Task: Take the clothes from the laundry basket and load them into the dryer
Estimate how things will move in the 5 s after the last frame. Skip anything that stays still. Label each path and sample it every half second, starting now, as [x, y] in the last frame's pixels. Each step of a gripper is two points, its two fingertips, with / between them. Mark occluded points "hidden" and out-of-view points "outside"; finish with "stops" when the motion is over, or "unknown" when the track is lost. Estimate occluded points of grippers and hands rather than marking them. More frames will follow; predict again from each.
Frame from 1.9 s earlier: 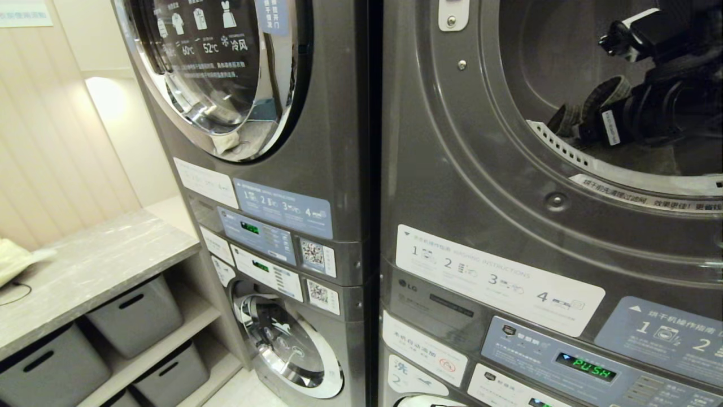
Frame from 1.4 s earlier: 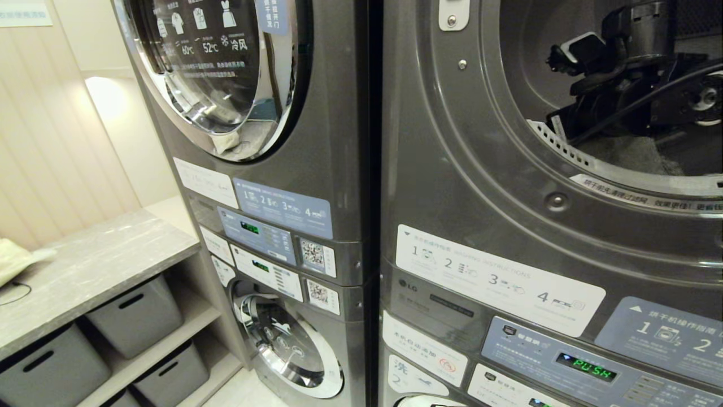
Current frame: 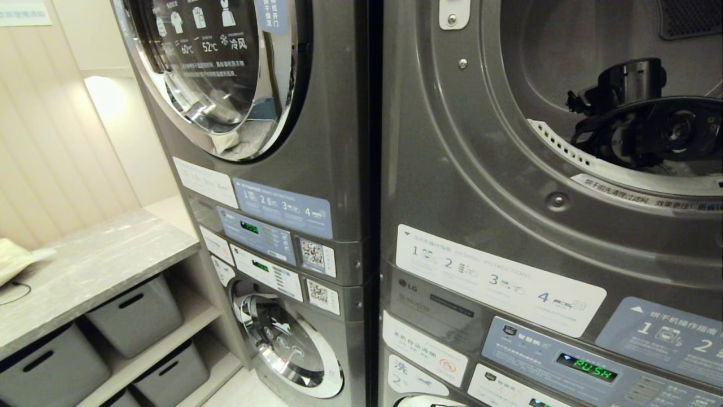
dark grey garment: [625, 161] [627, 160] [628, 159] [628, 159] [628, 159] [628, 159] [628, 159] [628, 159] [626, 158] [609, 150] [592, 142]
right gripper: [587, 165]/[593, 150] [576, 145]/[590, 120] [628, 115]/[640, 88] [693, 128]/[700, 106] [692, 177]/[700, 170] outside outside outside outside outside outside

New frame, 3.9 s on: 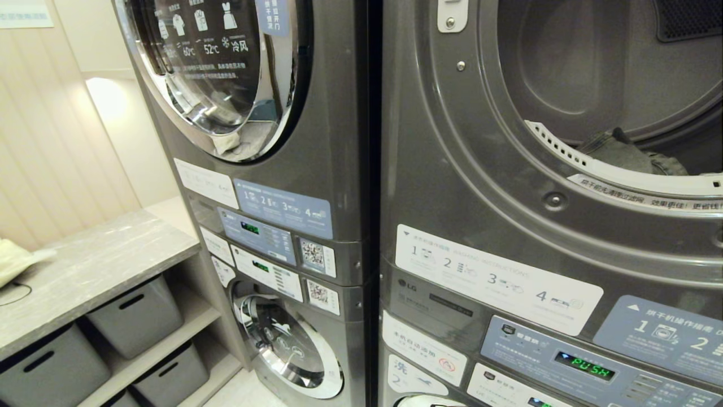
dark grey garment: [628, 159] [611, 151] [594, 143] [561, 136] [460, 135] [360, 133] [303, 132] [300, 128] [304, 124] [306, 122] [308, 120]
round glass dryer door: hidden hidden hidden hidden hidden [661, 74] [650, 73] [631, 69] [620, 64] [614, 62] [609, 59]

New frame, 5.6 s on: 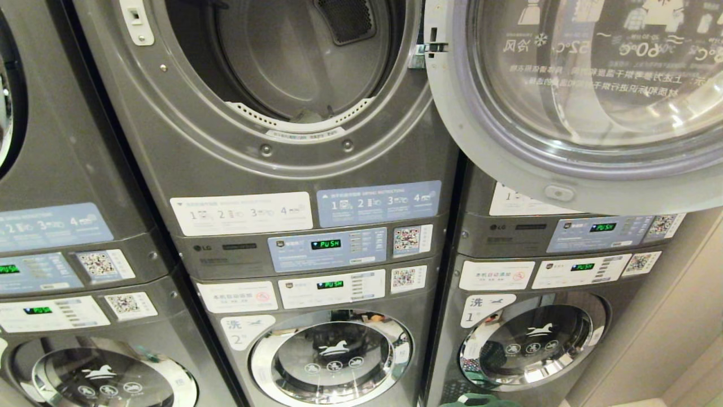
dark grey garment: [308, 120] [306, 120] [277, 120] [252, 120] [227, 120] [217, 120] [217, 120] [217, 120] [217, 120] hidden hidden
round glass dryer door: [608, 59] [606, 59] [563, 59] [527, 58] [491, 57] [477, 57] [476, 57] [476, 57] [473, 60] [392, 70] [283, 82]
right gripper: outside outside outside outside outside outside outside [674, 109]/[678, 102] [639, 109]/[642, 102] [533, 120]/[537, 113] [405, 136]/[409, 128]

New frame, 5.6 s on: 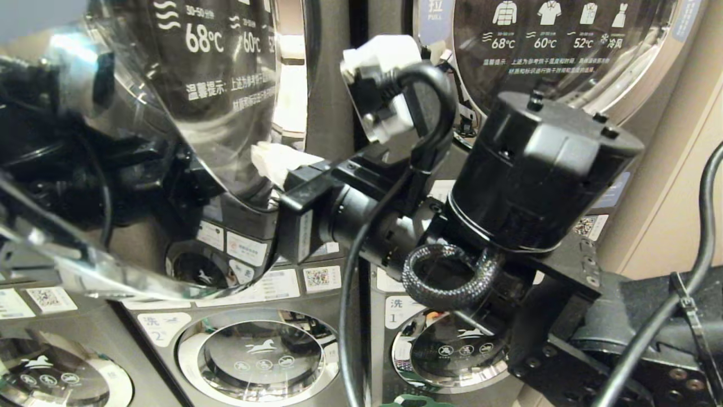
round glass dryer door: [152, 96] [136, 96] [139, 94] [143, 93] stops
right gripper: [252, 155]/[256, 146] [508, 181]/[514, 172] outside outside outside outside outside outside outside outside outside

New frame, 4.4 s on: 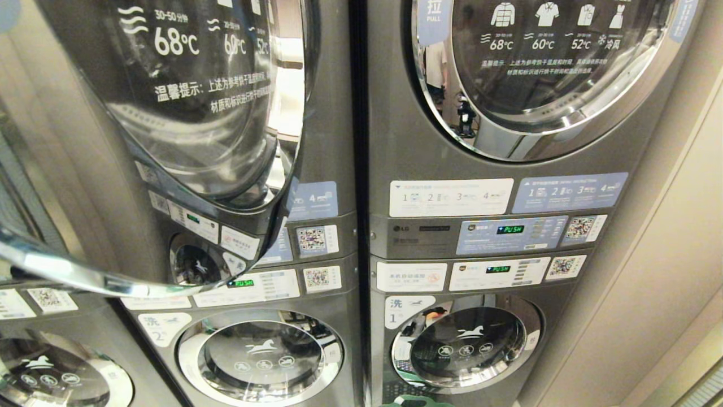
round glass dryer door: [143, 93] [144, 93] [149, 93] [156, 95] [163, 98] [167, 99] [166, 99] [163, 99] [126, 94] [116, 83] [112, 78]
right gripper: outside outside outside outside outside [598, 248]/[603, 239] [422, 197]/[425, 190] [295, 219]/[297, 211] [236, 201]/[239, 192] [228, 218]/[231, 209] [322, 199]/[326, 190]

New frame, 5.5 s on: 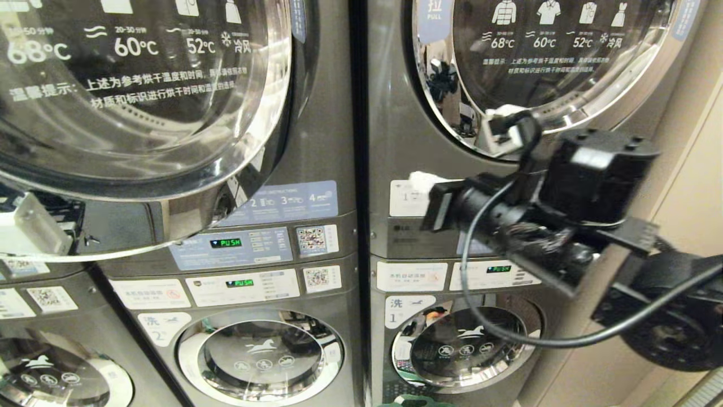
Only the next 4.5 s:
round glass dryer door: [107, 74] [104, 69] [103, 62] [106, 56] [106, 54] [117, 50] [130, 47] [143, 45] [153, 44] [158, 44]
right gripper: [409, 181]/[413, 173] [603, 224]/[608, 215] outside outside outside outside outside outside outside outside
left gripper: outside outside outside outside outside outside outside [24, 94]/[30, 98] [40, 92]/[46, 96] [43, 84]/[50, 89]

